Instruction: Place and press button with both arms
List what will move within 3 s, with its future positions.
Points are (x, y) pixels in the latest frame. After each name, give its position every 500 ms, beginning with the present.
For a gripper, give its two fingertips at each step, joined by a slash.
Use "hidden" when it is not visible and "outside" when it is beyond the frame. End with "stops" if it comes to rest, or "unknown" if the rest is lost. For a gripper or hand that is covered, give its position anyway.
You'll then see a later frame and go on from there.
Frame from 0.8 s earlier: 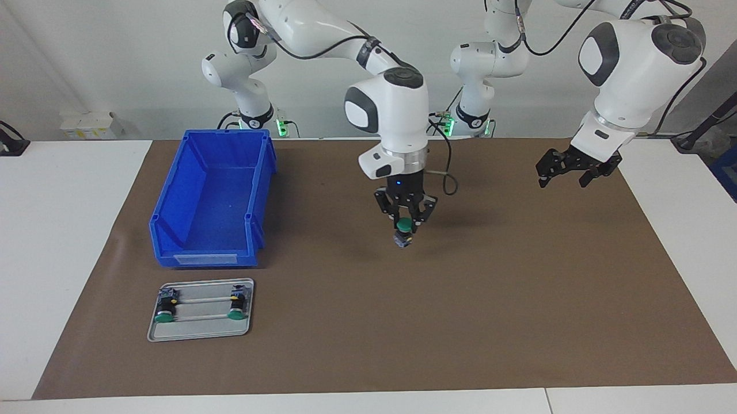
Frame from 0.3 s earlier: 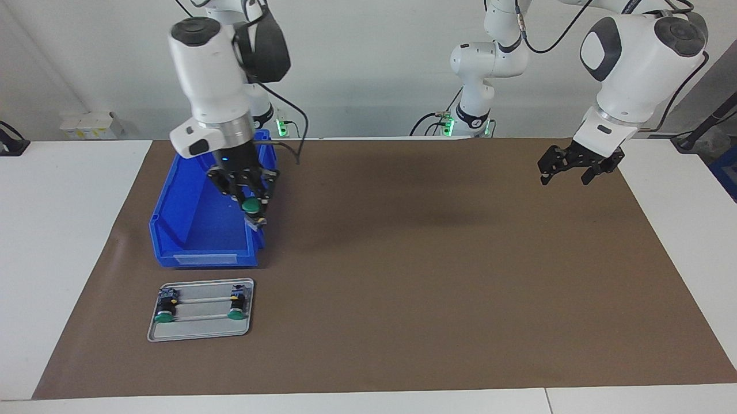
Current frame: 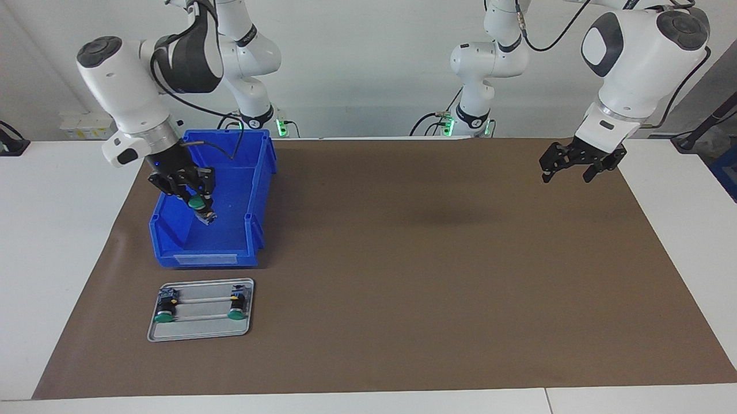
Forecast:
green push button: (201, 209) (211, 214) (215, 219) stops
robot's right gripper: (192, 205)/(208, 204) (204, 211)/(217, 210) (209, 216)/(222, 215) (202, 216)/(228, 214) (178, 202)/(212, 203) (150, 152)/(190, 158) (142, 145)/(183, 152)

